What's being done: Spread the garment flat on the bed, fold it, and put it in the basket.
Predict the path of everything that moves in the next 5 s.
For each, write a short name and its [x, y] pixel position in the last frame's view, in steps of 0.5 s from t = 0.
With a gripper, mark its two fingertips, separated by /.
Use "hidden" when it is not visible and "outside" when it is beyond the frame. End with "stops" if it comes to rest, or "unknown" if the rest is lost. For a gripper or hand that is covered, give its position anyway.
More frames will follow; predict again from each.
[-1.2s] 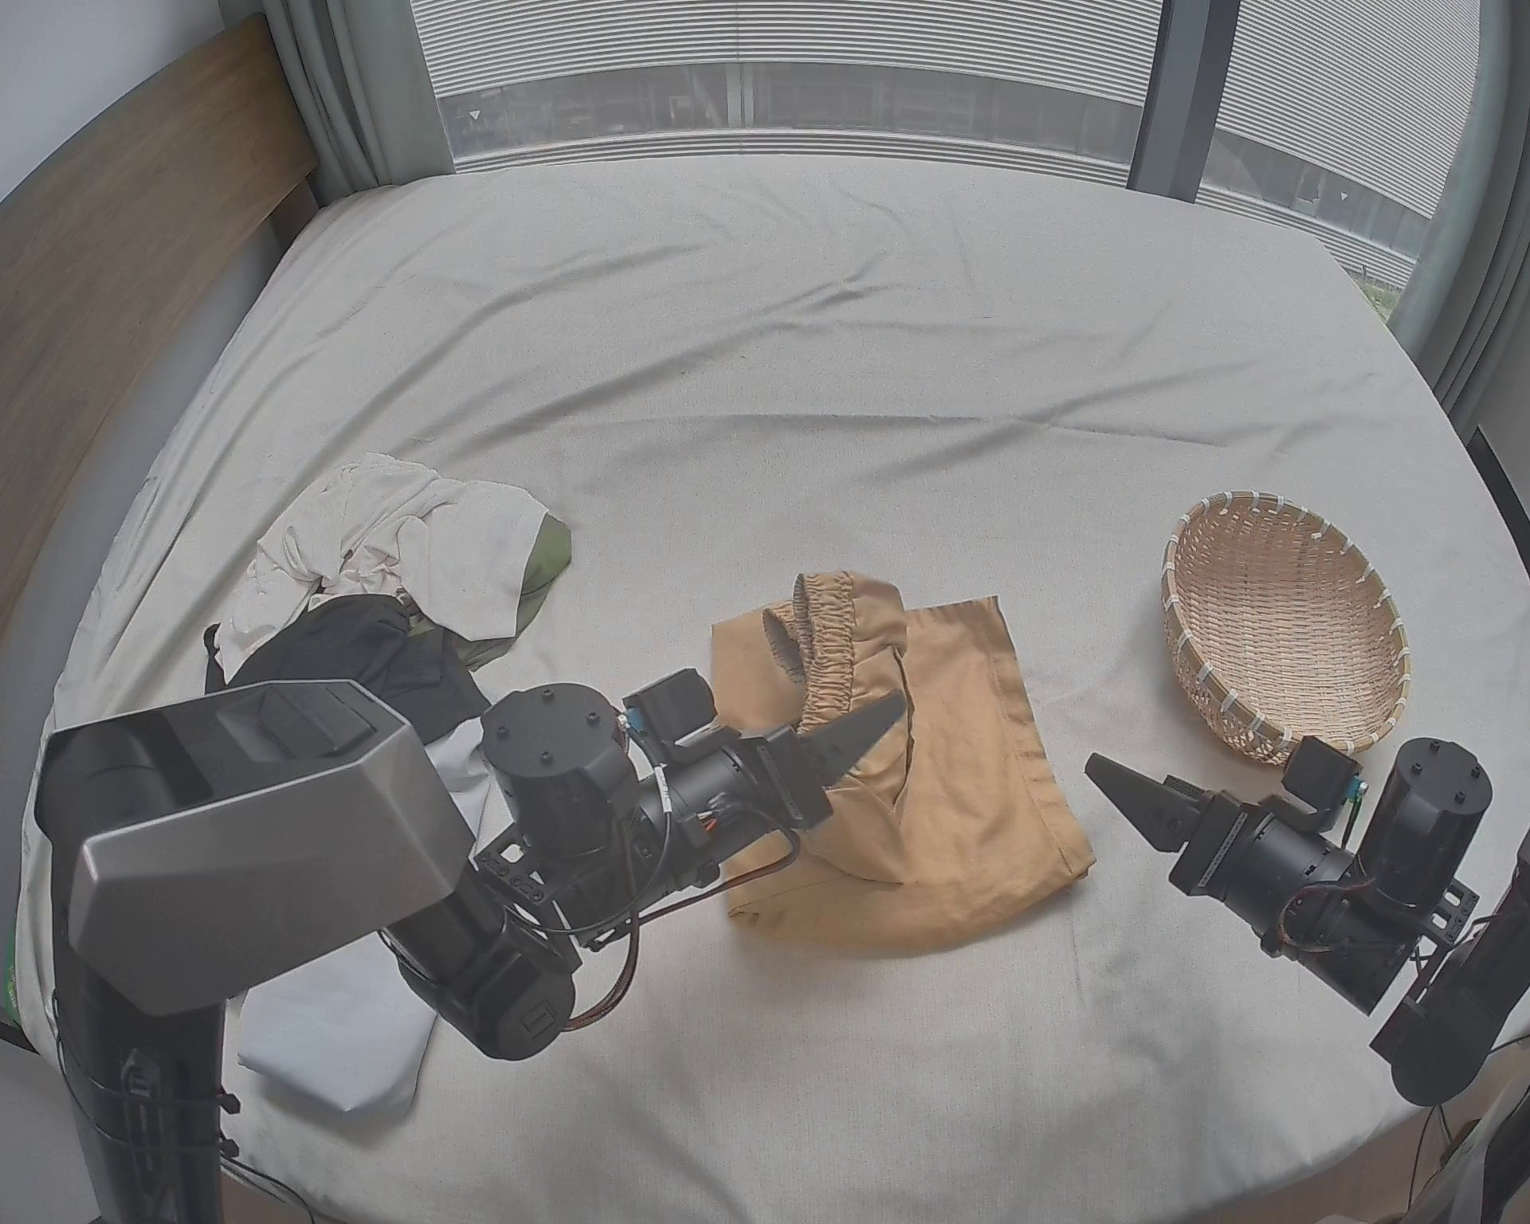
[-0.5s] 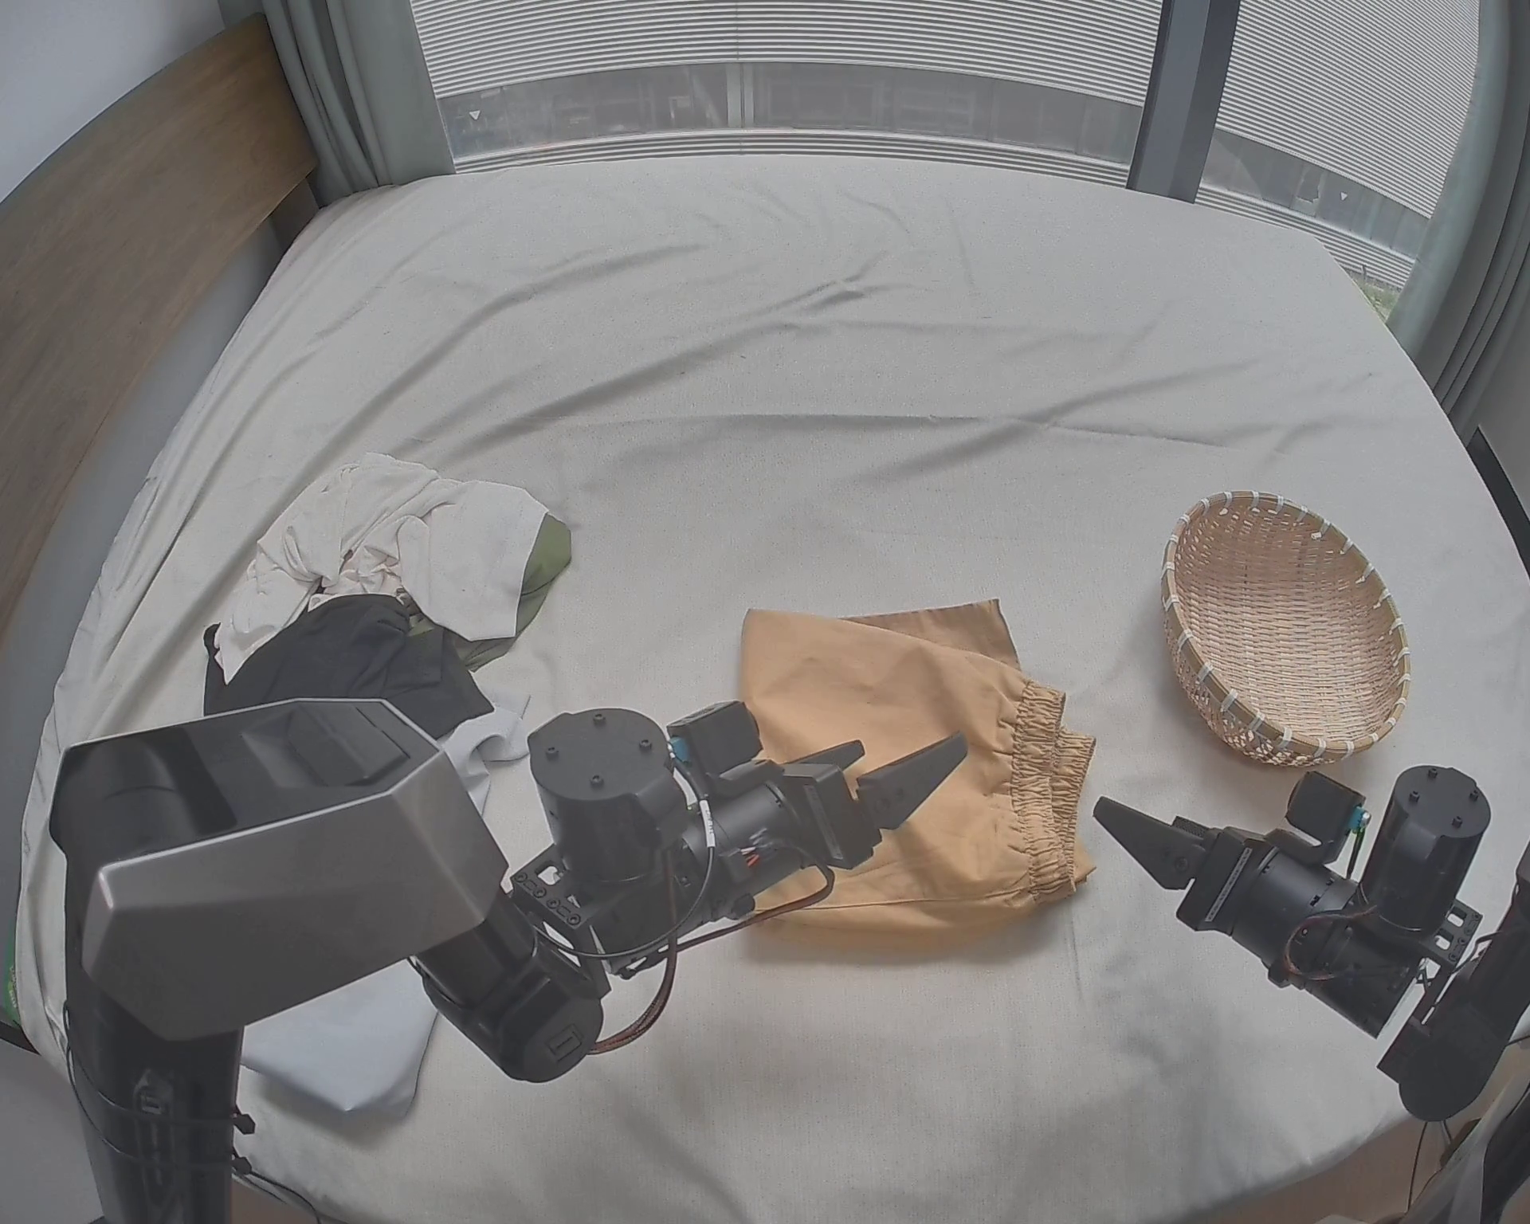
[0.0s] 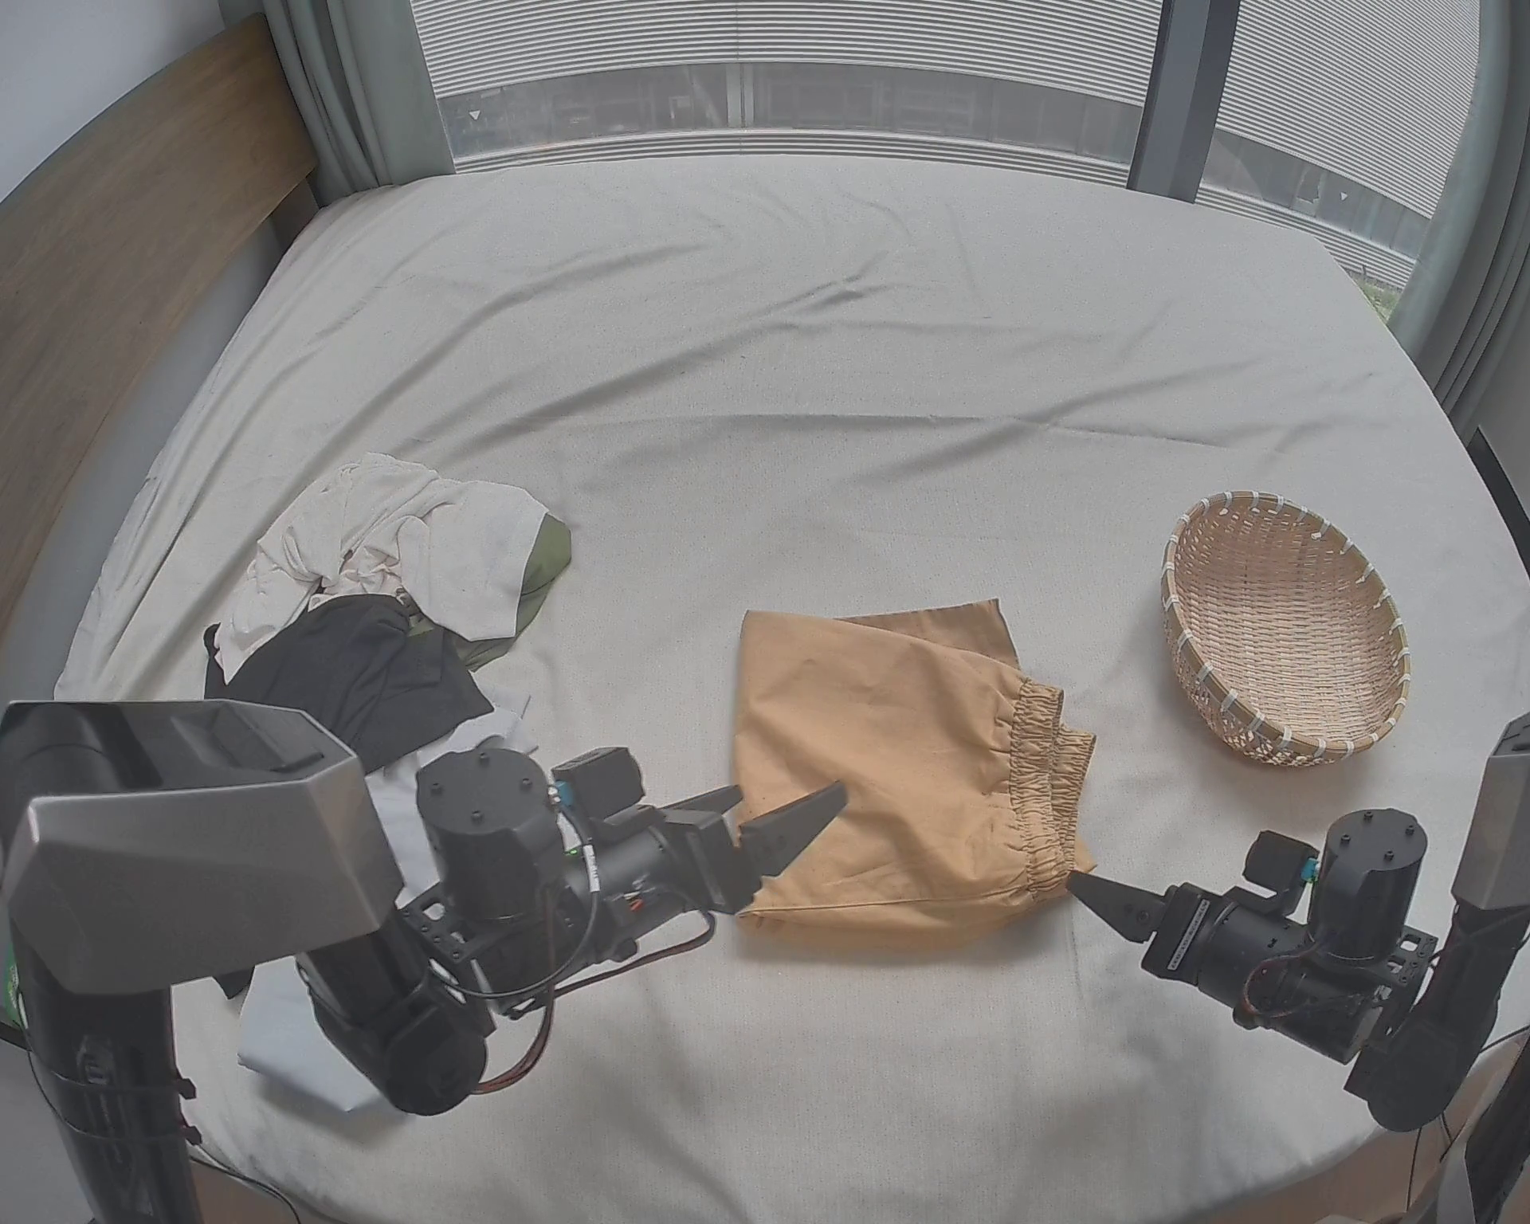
tan shorts: [904, 775] [904, 775] [903, 775] [895, 772] [890, 752] [905, 714] [920, 677] [1004, 577] [1170, 470] [1258, 506] [1268, 562]
robot's left gripper: [723, 794]/[823, 795] [557, 804]/[650, 797] [498, 809]/[587, 795] [471, 827]/[563, 821] [449, 826]/[546, 834] [448, 828]/[545, 837] [448, 836]/[545, 845] [447, 834]/[544, 843] [448, 839]/[545, 847] [455, 835]/[550, 841] [457, 830]/[554, 837]
robot's right gripper: [1072, 874]/[1147, 898] [1023, 847]/[1096, 884] [992, 813]/[1063, 853] [1006, 816]/[1020, 824] [960, 743]/[975, 747] [960, 640]/[974, 646] [981, 588]/[995, 595] [1080, 444]/[1095, 454] [1262, 366]/[1275, 378] [1327, 442]/[1340, 451] [1337, 517]/[1402, 555]

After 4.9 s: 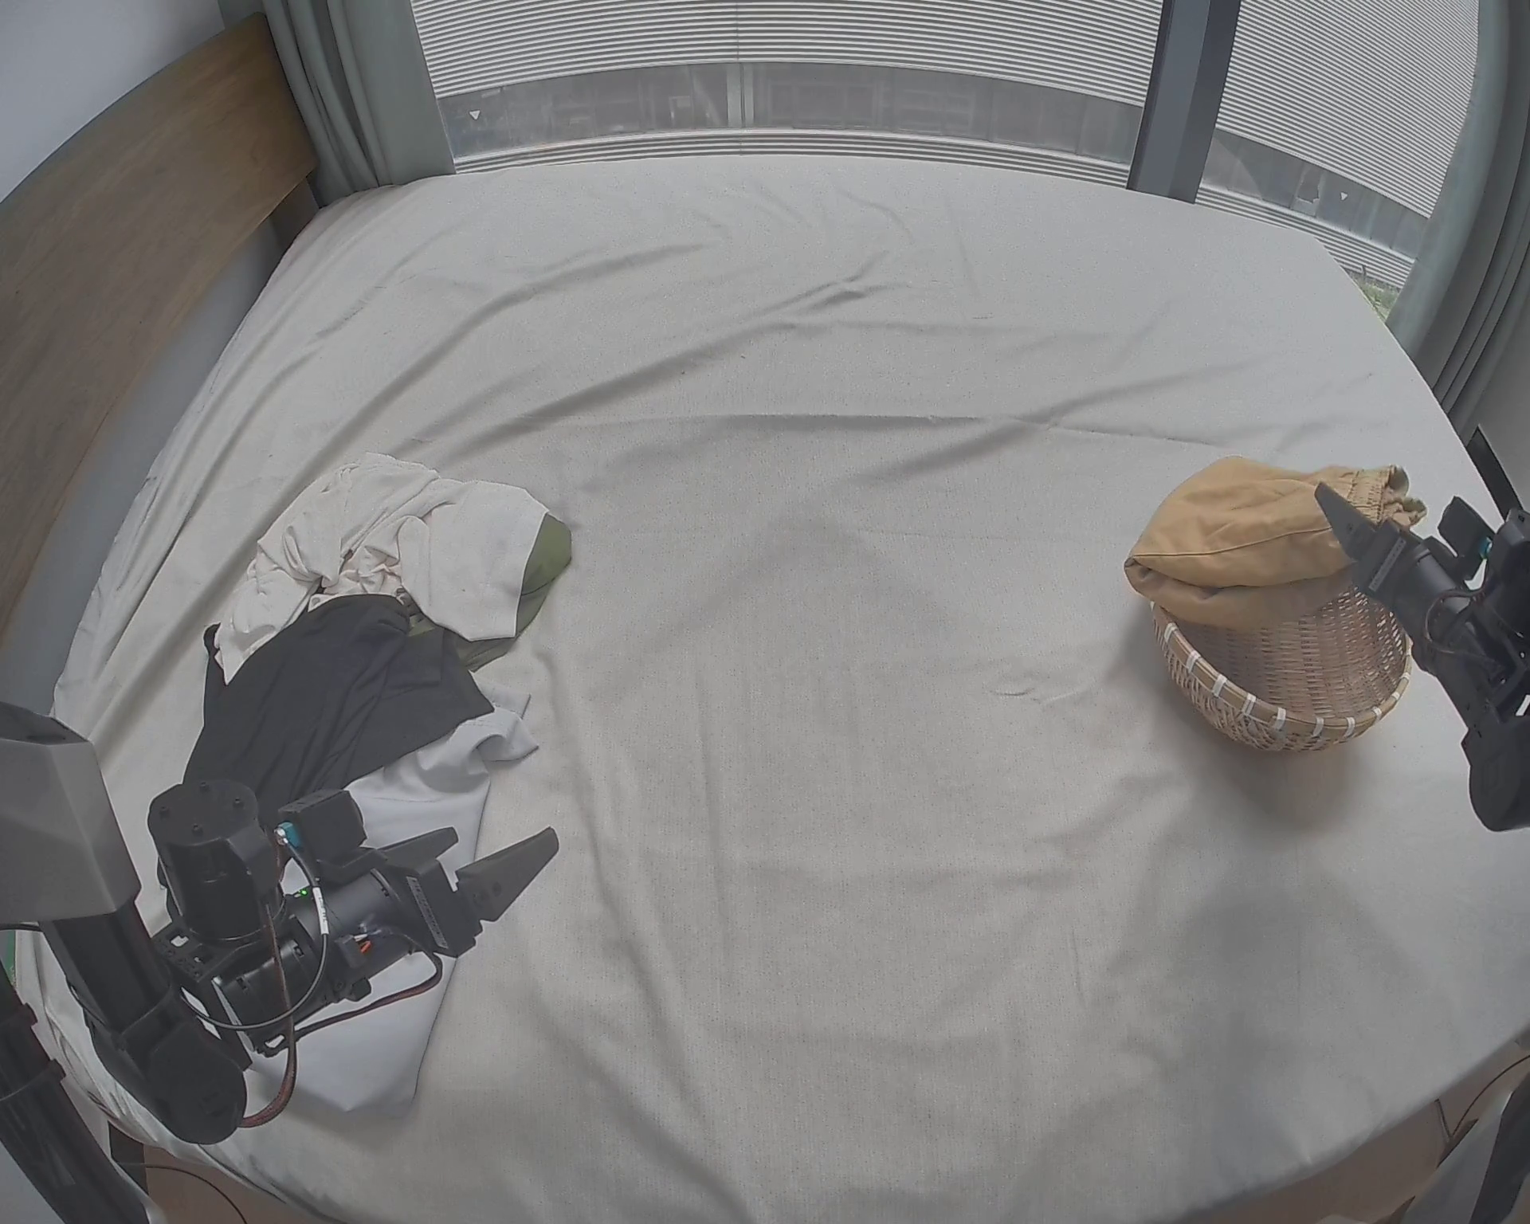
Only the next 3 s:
tan shorts: [1262, 543] [1276, 600] stops
robot's left gripper: [456, 831]/[552, 838] [459, 822]/[556, 830] [438, 783]/[529, 810] [296, 916]/[379, 982] [184, 1049]/[263, 1137] [86, 1020]/[180, 1088] [53, 1015]/[155, 1067]
robot's right gripper: [1327, 495]/[1391, 534] [1376, 523]/[1439, 560] [1221, 768]/[1286, 723] [1375, 921]/[1424, 851] [1425, 1028]/[1491, 966] [1451, 1012]/[1527, 964] [1445, 1019]/[1523, 965]

